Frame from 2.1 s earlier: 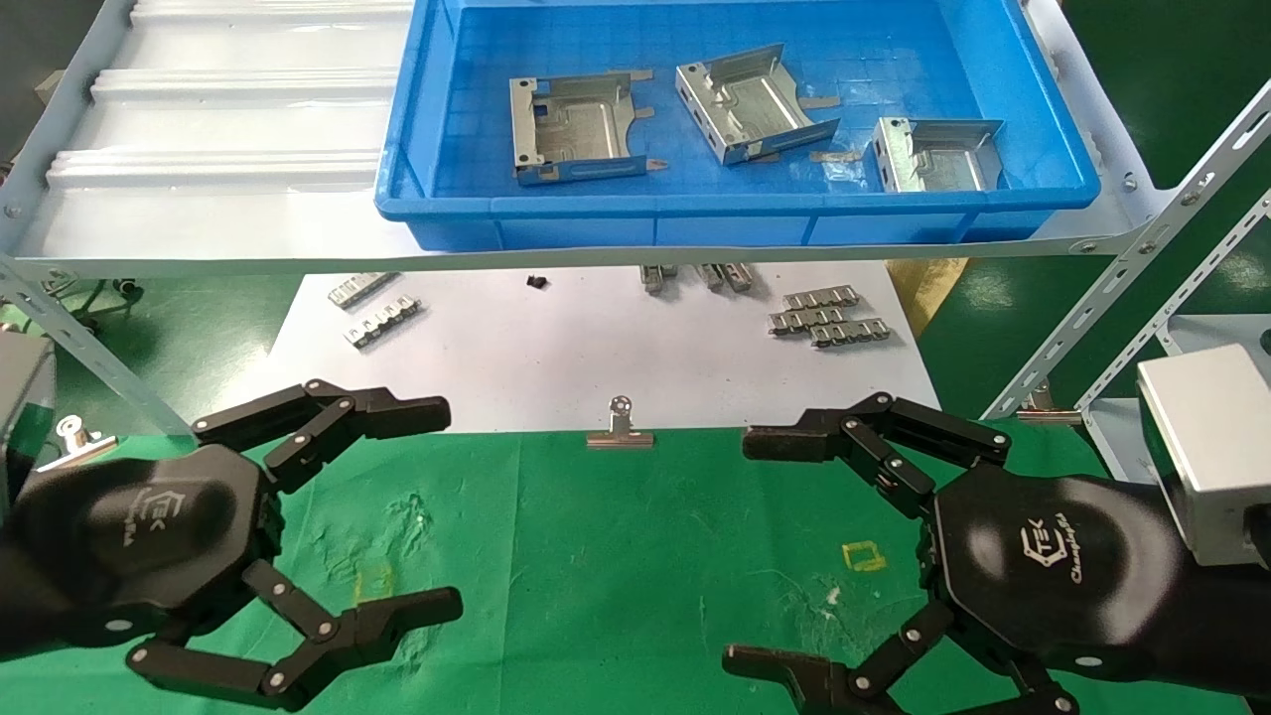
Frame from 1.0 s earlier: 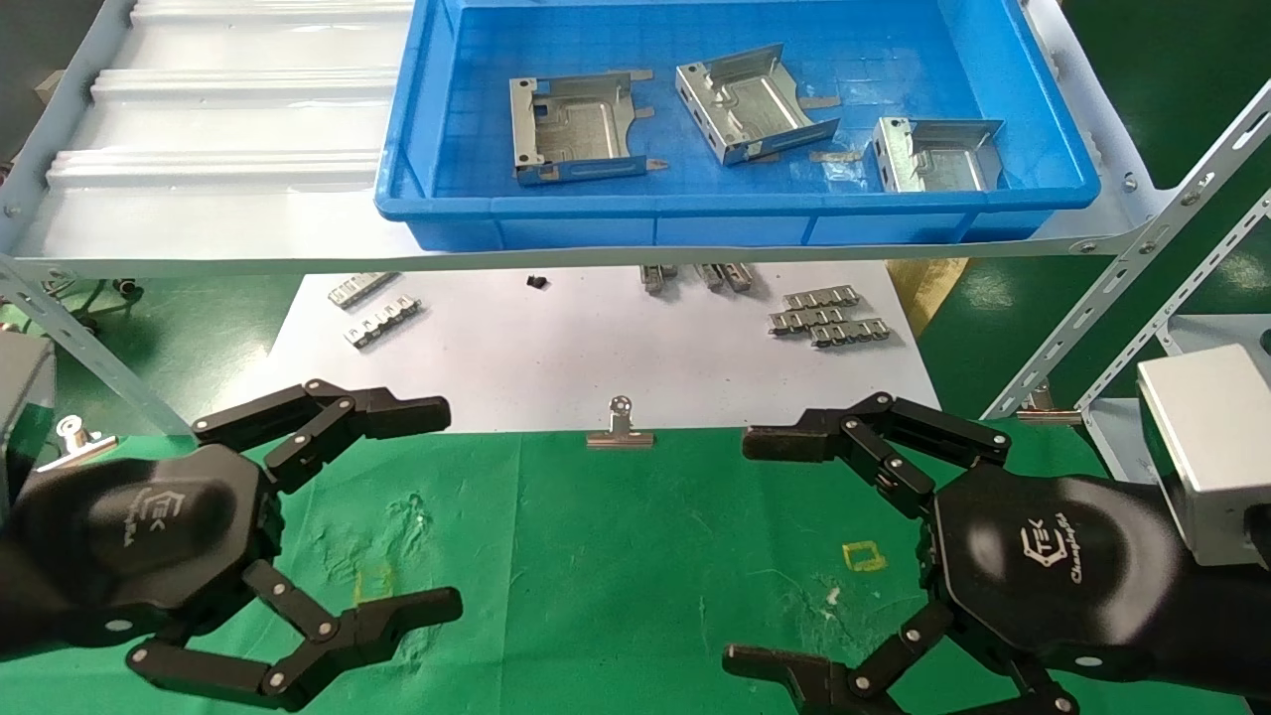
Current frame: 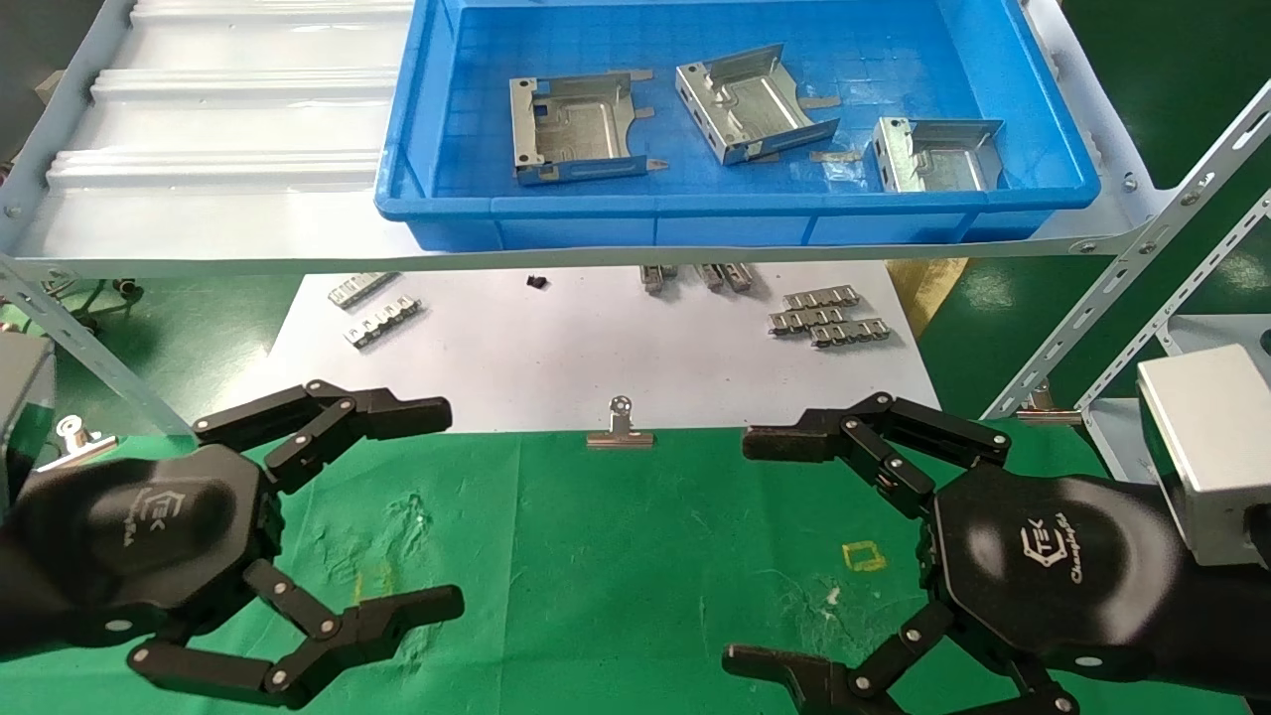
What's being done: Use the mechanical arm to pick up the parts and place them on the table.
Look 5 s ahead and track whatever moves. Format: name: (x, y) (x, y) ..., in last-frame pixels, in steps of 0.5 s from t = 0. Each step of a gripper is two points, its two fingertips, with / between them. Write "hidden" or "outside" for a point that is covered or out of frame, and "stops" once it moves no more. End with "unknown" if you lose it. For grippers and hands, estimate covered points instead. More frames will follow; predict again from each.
silver metal bracket: (751, 105) (751, 105) (751, 105) (751, 105) (751, 105) (751, 105) (751, 105) (751, 105) (749, 101) (738, 73) (734, 50)
left gripper: (449, 413)/(461, 600) (464, 427)/(476, 575) (483, 457)/(490, 528) (487, 481)/(489, 503) (485, 483)/(489, 500) (485, 483)/(489, 500) (486, 481)/(489, 502) (482, 464)/(489, 523) (473, 438)/(485, 558) (455, 416)/(467, 592) (447, 413)/(459, 602)
right gripper: (745, 443)/(723, 659) (745, 443)/(723, 659) (745, 443)/(723, 659) (745, 443)/(723, 659) (685, 153)/(626, 268) (703, 71)/(624, 127) (726, 63)/(655, 96) (726, 66)/(672, 84) (705, 78)/(672, 91) (671, 59)/(661, 64) (646, 26)/(636, 30)

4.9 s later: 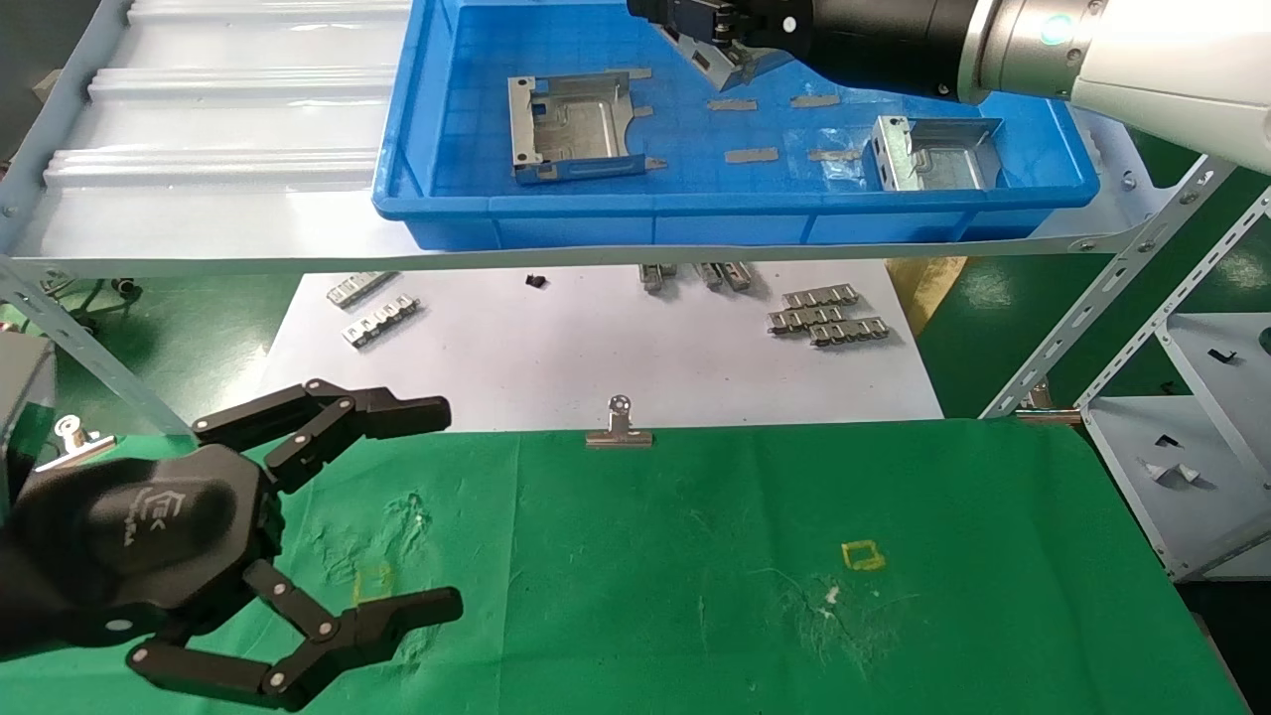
silver metal bracket: (729, 26) (755, 146) (781, 266) (815, 385) (881, 503) (886, 592) (898, 558) (888, 558) (888, 545) (892, 538) (888, 533)
right gripper: (639, 0)/(630, 4) (673, 128)/(663, 134) (706, 257)/(696, 264) (747, 380)/(738, 388) (820, 484)/(811, 492) (826, 570)/(818, 578) (842, 528)/(834, 534) (832, 522)/(824, 528) (854, 502)/(809, 512) (865, 502)/(792, 515) (861, 507)/(769, 526)

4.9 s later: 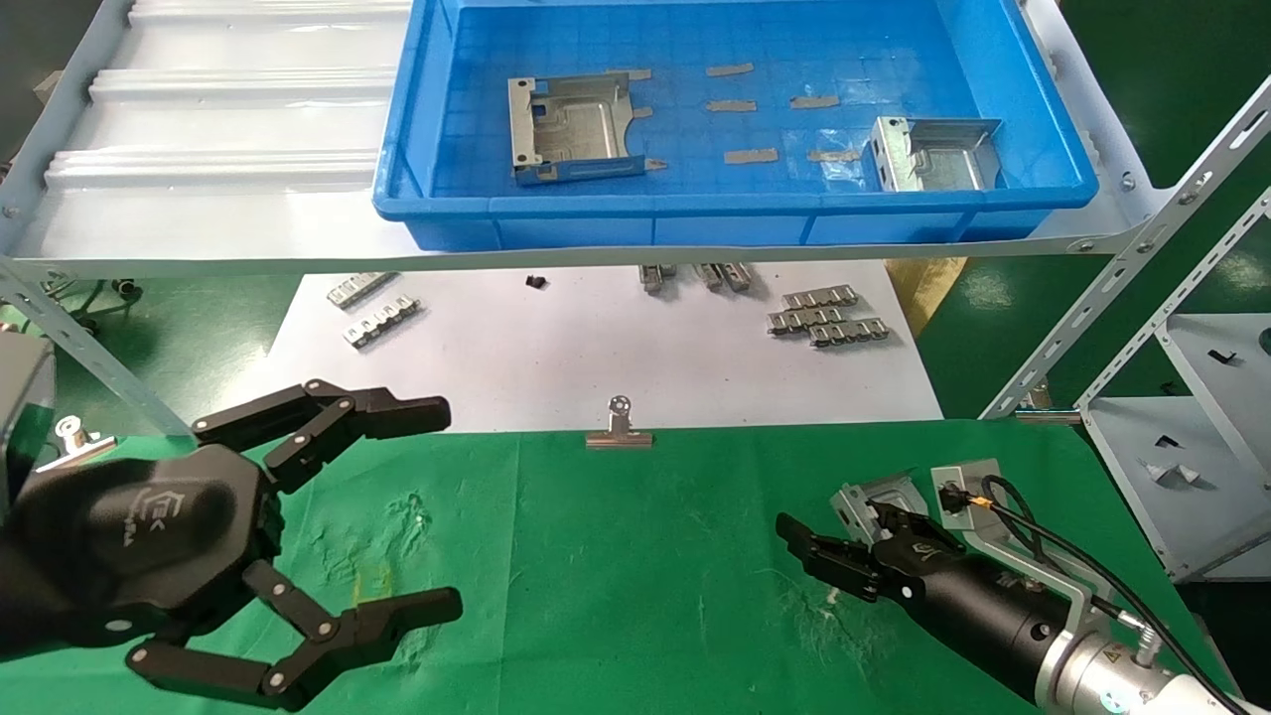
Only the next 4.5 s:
silver metal bracket: (896, 534) (858, 530) (868, 548) stops
right gripper: (872, 506)/(778, 522) (820, 510)/(733, 540) (848, 469)/(773, 516) (822, 435)/(744, 474) (801, 445)/(732, 499) (785, 444)/(721, 511) (769, 431)/(710, 526) (753, 423)/(701, 550) (748, 440)/(718, 630) (745, 451)/(729, 677)

